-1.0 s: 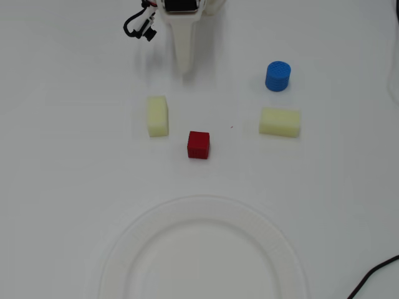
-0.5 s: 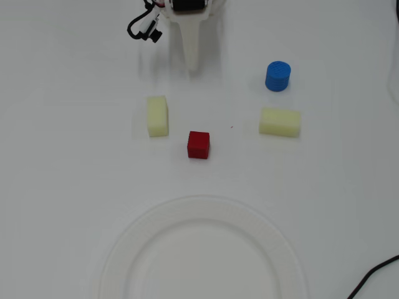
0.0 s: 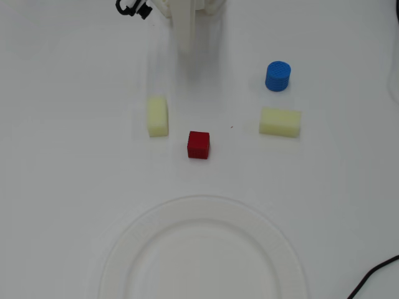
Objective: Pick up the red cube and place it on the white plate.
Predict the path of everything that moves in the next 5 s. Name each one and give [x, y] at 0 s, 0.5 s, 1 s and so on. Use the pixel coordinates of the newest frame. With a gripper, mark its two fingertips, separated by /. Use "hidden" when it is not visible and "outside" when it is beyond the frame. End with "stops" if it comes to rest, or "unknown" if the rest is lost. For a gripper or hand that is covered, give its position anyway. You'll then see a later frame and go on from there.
red cube: [198, 145] [198, 145] [195, 145] [191, 145] [190, 142] [195, 133] [211, 158] [206, 234] [199, 274] [200, 280] [200, 280]
gripper: [187, 46]/[187, 46] [212, 90]/[209, 110] [207, 127]/[198, 155] [195, 136]/[187, 164] [187, 136]/[184, 149] [191, 129]/[191, 130] [201, 174]/[201, 174] [202, 225]/[203, 228] [188, 173]/[184, 200] [179, 51]/[172, 60] [187, 42]/[185, 54]

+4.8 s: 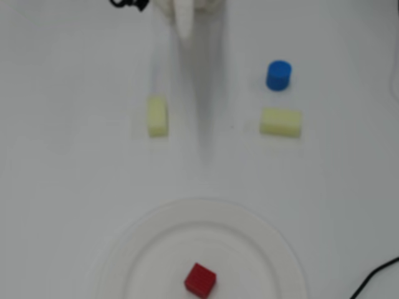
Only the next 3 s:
gripper: [186, 35]/[184, 43] [187, 57]/[185, 71] [194, 64]/[194, 64] stops

